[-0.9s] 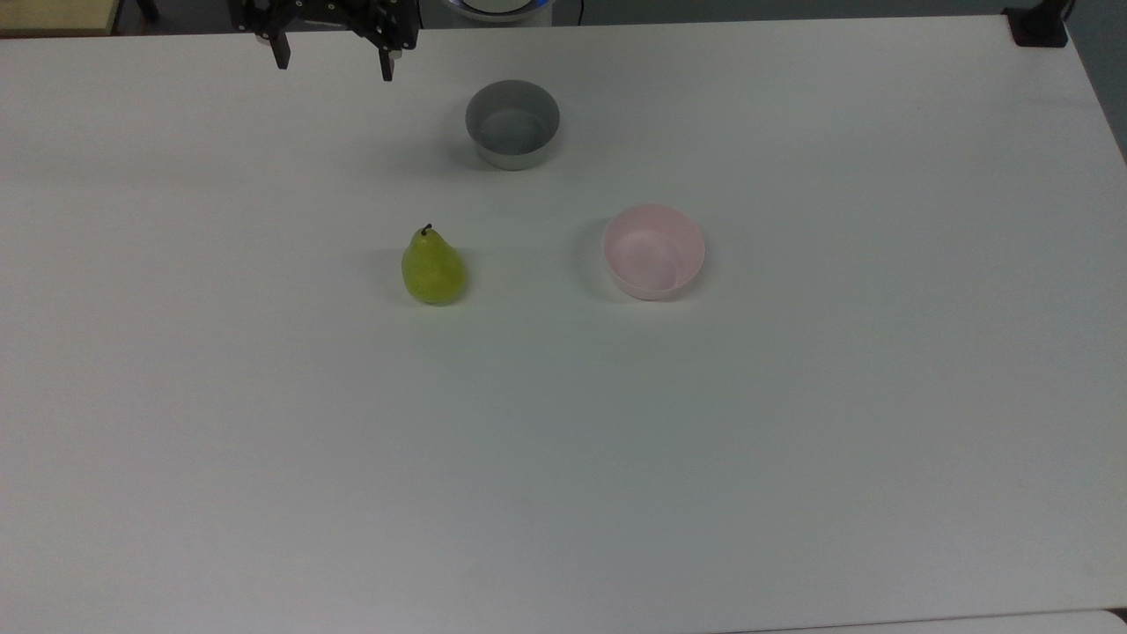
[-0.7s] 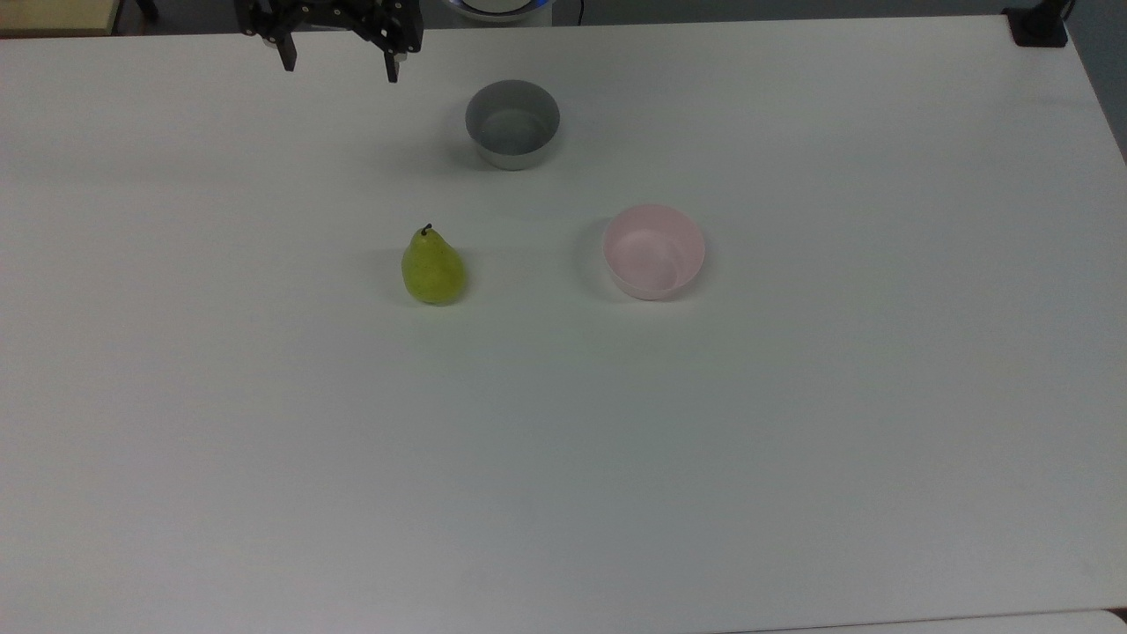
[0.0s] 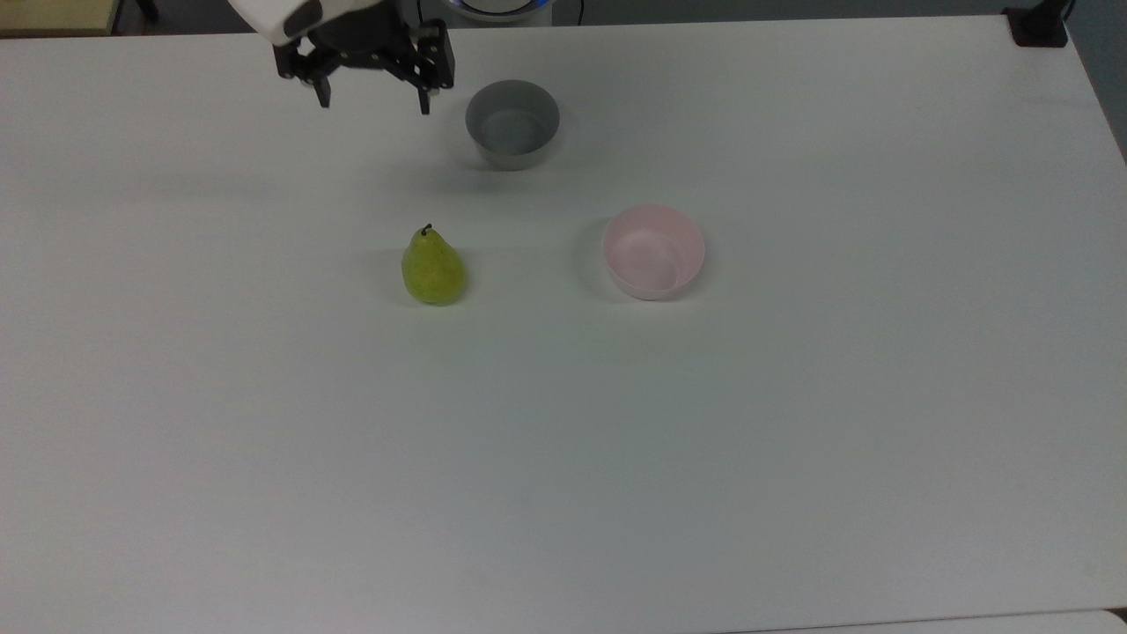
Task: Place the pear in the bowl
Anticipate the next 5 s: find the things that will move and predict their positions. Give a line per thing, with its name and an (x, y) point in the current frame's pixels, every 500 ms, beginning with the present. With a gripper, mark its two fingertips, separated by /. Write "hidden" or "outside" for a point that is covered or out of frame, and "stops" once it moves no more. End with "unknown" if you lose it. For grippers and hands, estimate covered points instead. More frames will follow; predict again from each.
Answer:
green pear: (433, 268) (433, 268) (433, 268) (433, 268) (438, 269) (407, 222) (503, 206) (666, 210) (660, 233) (660, 252) (662, 254)
gripper: (332, 99)/(422, 105) (379, 180)/(463, 180) (390, 238)/(467, 236) (400, 262)/(474, 257) (406, 265)/(462, 261) (376, 240)/(438, 239) (466, 205)/(530, 199) (634, 209)/(689, 199) (631, 234)/(683, 223) (635, 252)/(685, 240) (629, 253)/(696, 238)

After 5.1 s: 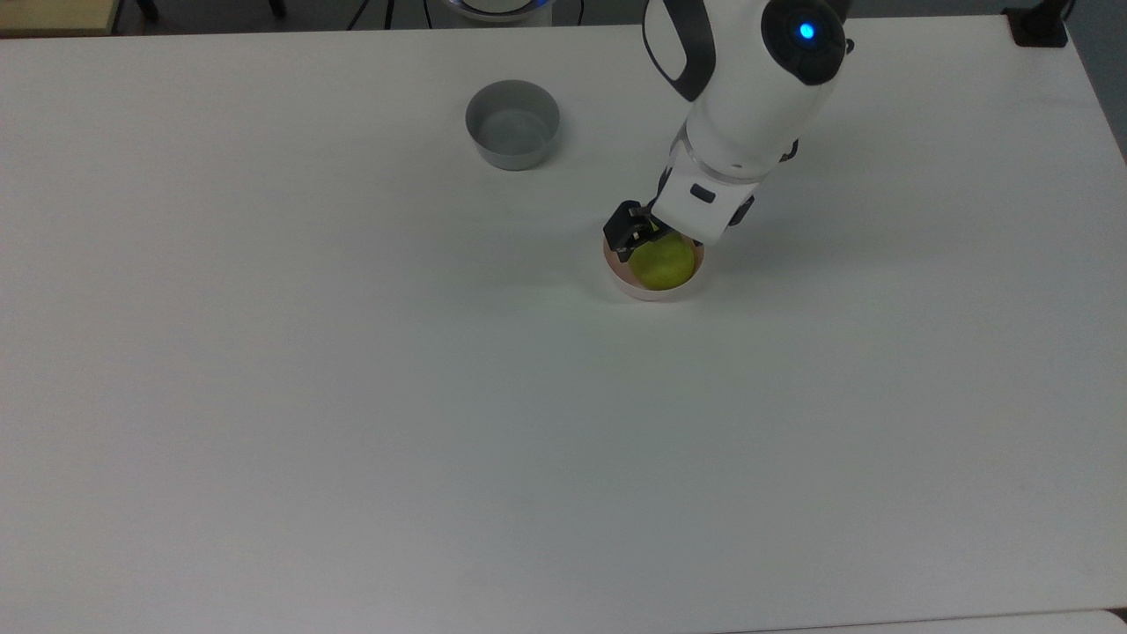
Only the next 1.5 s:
gripper: (627, 252)/(696, 238) (596, 213)/(678, 202) (518, 127)/(613, 123) (378, 117)/(473, 120)

